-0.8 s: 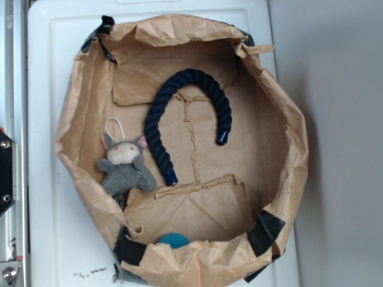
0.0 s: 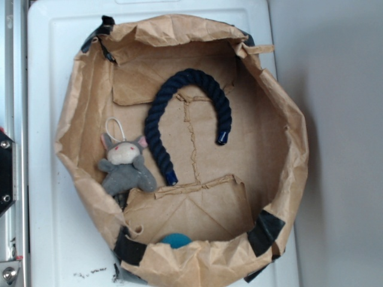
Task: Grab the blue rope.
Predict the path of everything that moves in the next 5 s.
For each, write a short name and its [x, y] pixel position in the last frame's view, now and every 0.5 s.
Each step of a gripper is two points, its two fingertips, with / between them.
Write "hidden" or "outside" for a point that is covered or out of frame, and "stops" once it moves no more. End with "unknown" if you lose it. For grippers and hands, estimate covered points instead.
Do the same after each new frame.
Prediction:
black robot gripper: outside outside outside [196, 175]/[188, 118] [204, 170]/[195, 115] [201, 168]/[190, 119] [197, 167]/[184, 123] [196, 146]/[183, 101] [187, 120]/[175, 77] [184, 113]/[172, 71] [183, 109]/[175, 81]

